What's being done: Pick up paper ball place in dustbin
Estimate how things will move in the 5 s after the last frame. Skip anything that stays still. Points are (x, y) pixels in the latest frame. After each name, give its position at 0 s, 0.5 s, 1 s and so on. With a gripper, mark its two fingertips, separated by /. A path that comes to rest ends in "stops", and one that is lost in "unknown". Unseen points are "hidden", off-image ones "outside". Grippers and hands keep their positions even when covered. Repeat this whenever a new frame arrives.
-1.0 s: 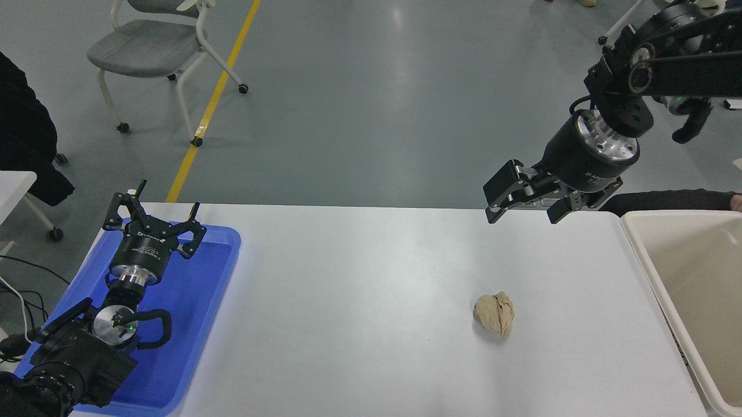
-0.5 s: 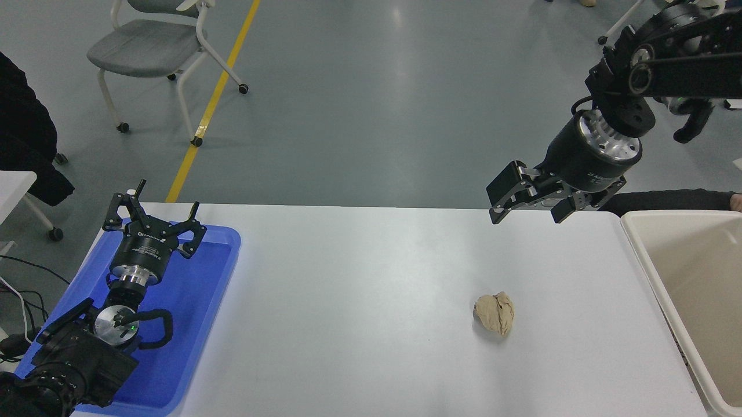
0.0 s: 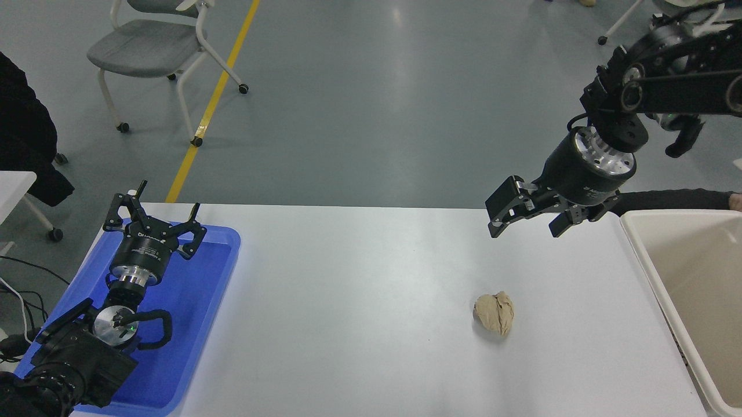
crumpled brown paper ball: (494, 314) (494, 314) (494, 314) (493, 314) (483, 309) (522, 255) (566, 212) (634, 206) (705, 211) hidden (703, 304)
right gripper: (494, 234)/(554, 234) (476, 282)/(527, 280) (480, 305)/(527, 301) (466, 309)/(505, 309) (472, 306)/(483, 305) (513, 249)/(523, 247) (555, 205)/(566, 201) (623, 199)/(633, 194) (693, 204)/(704, 199) outside (692, 284)/(701, 293)

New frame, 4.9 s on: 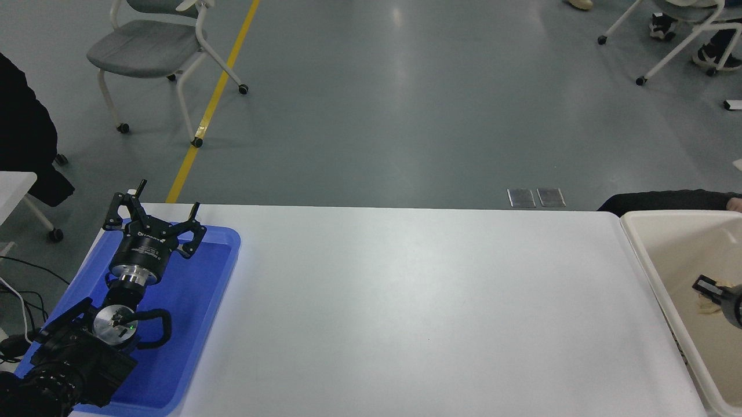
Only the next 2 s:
crumpled brown paper ball: (711, 300) (681, 318) hidden hidden hidden
right gripper: (696, 285)/(703, 292) (680, 283)/(696, 296) (650, 234)/(666, 249) (535, 203)/(566, 186) (465, 185)/(504, 148)

